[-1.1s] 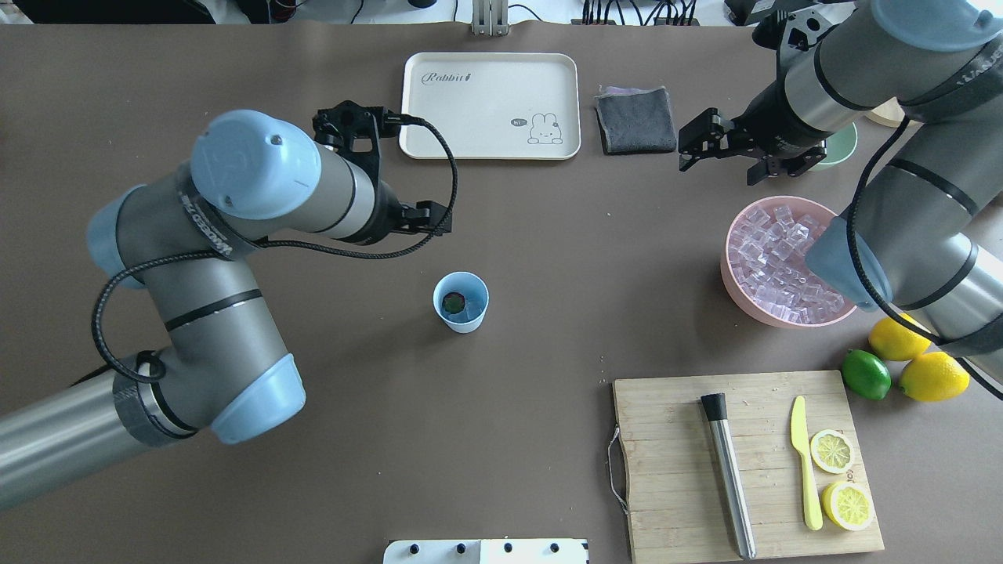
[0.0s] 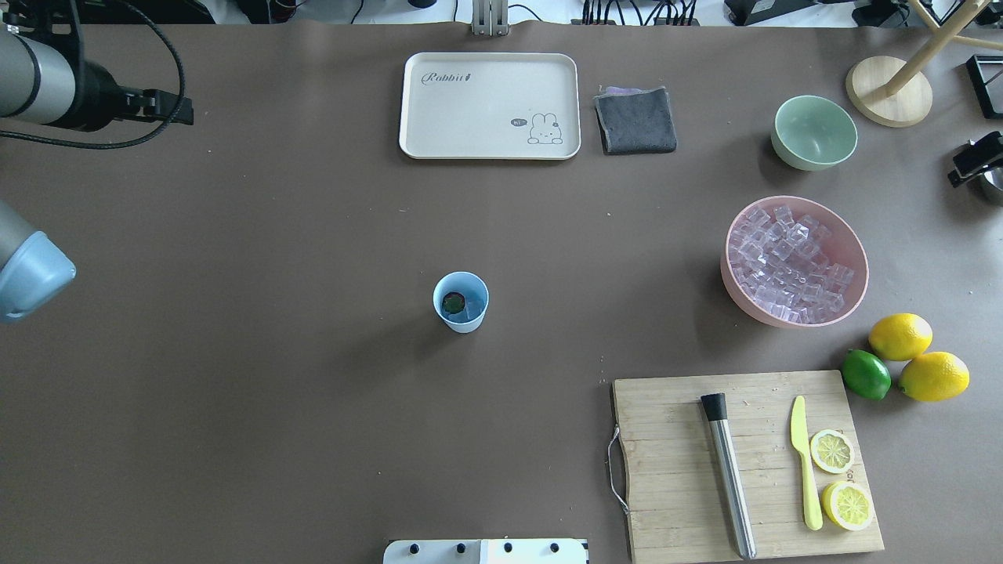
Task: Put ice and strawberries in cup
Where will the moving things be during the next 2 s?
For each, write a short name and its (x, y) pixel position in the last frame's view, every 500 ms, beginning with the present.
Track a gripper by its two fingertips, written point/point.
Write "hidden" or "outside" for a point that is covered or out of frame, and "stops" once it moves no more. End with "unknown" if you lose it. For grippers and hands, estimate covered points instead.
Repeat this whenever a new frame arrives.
robot's left gripper: (123, 112)/(189, 117) outside/(3, 145) outside outside outside
robot's right gripper: (953, 181)/outside outside outside outside outside

